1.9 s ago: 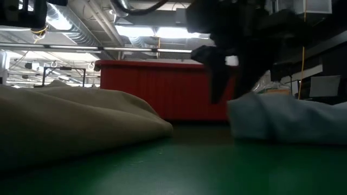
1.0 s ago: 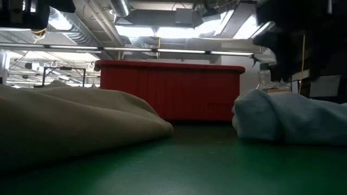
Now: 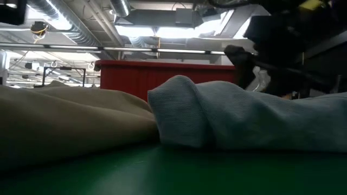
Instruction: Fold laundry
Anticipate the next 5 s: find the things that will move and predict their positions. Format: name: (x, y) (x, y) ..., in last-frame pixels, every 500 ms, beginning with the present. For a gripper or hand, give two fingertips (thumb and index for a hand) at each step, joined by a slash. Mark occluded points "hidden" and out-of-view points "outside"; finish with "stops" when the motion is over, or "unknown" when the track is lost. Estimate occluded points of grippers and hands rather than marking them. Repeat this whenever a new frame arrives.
folded light blue jeans: (258, 118) (258, 118) (258, 118) (258, 118) (258, 118) (258, 118) (258, 118) (258, 119) (255, 123) stops
folded khaki pants: (68, 123) (68, 123) (68, 123) (66, 123) (65, 122) (62, 121) (56, 119) (56, 118) (55, 119) (54, 120) (53, 118)
robot's right gripper: (253, 106)/(233, 96) (240, 63)/(217, 60) (242, 64)/(219, 61) (242, 64)/(219, 61) (241, 63)/(218, 60) (231, 44)/(209, 45) (192, 29)/(174, 33) (142, 70)/(129, 68) (131, 133)/(121, 120) (129, 135)/(126, 129) (126, 125)/(126, 125)

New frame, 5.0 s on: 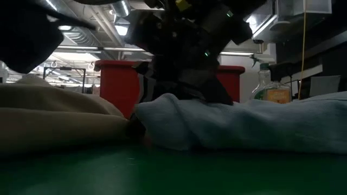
folded khaki pants: (53, 118) (46, 93) (54, 79) (98, 66) (160, 57) (212, 43) (219, 45) (252, 62) (253, 64) (255, 66) (257, 65)
robot's left gripper: outside outside (38, 55)/(38, 55) (150, 28)/(150, 28) outside outside outside outside outside outside outside
robot's right gripper: (126, 125)/(126, 125) (112, 80)/(112, 79) (139, 61)/(139, 61) (178, 35)/(178, 35) (227, 27)/(227, 27) (270, 24)/(270, 24) (290, 22)/(290, 22) (318, 62)/(318, 62) (321, 68)/(321, 68) (336, 64)/(317, 64) outside

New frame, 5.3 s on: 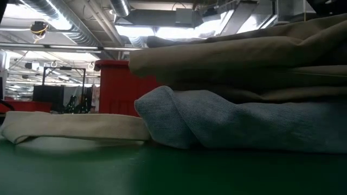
folded khaki pants: (258, 64) (258, 64) (258, 64) (260, 66) (276, 66) (278, 66) (279, 66) (280, 75) (282, 86) stops
robot's left gripper: outside outside outside outside outside outside outside (288, 15)/outside (254, 62)/(267, 54) (228, 93)/(235, 94) (258, 29)/(273, 19)

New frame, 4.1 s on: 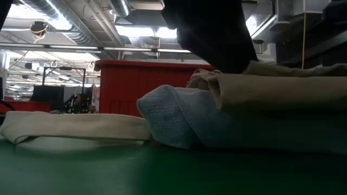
folded khaki pants: (282, 88) (282, 87) (281, 86) (281, 86) (280, 79) (279, 76) (279, 76) (279, 76) (279, 80) (280, 87) (280, 89)
robot's left gripper: (243, 76)/(254, 72) (227, 84)/(233, 83) (257, 32)/(271, 23) (235, 77)/(244, 73) (212, 109)/(221, 109) (225, 86)/(235, 84) (208, 105)/(217, 106) (216, 87)/(225, 86) (262, 50)/(277, 36) (265, 49)/(286, 36) (267, 76)/(290, 69)
robot's right gripper: outside outside outside (341, 54)/(322, 54) (335, 101)/(320, 99) (299, 56)/(289, 55) (311, 100)/(302, 95) (317, 81)/(305, 78) outside outside outside

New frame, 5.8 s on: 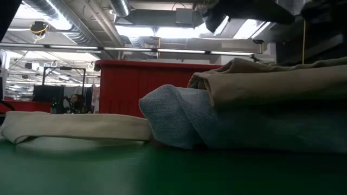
human hand on the left: outside outside outside outside outside (100, 51)/(54, 57) (95, 75)/(40, 81) (85, 91)/(27, 98) (79, 87)/(18, 98) (100, 58)/(60, 79) (122, 21)/(93, 49)
robot's left gripper: (297, 17)/outside (256, 4)/outside (222, 28)/(230, 22) (189, 27)/(196, 23) (163, 55)/(169, 53) (162, 90)/(168, 89) (160, 111)/(166, 111) (158, 112)/(163, 111) (161, 112)/(161, 112) (166, 109)/(166, 109) (172, 89)/(172, 89)
robot's right gripper: outside (310, 68)/(290, 68) (259, 66)/(251, 67) (222, 35)/(218, 39) (208, 45)/(208, 48) (205, 57)/(206, 58) (207, 62)/(209, 63) stops

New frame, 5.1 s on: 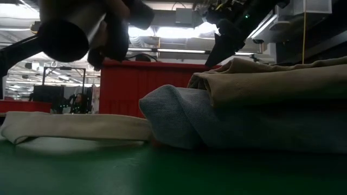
pale pink garment with tag: hidden (182, 72) (192, 41) (218, 22) (244, 4) (239, 6) (233, 5) (234, 6) (251, 14) (276, 23) (298, 30)
robot's left gripper: (172, 88)/(172, 88) (178, 63)/(178, 63) (191, 26)/(191, 26) outside outside outside outside outside outside outside (247, 19)/(246, 1)
robot's right gripper: (207, 62)/(209, 63) (217, 50)/(218, 50) (252, 20)/(250, 21) (276, 5)/(275, 8) (269, 8)/(266, 16) outside/(255, 7) outside/(241, 9) outside/(238, 3) (249, 9)/(249, 9) (309, 1)/(308, 3) outside

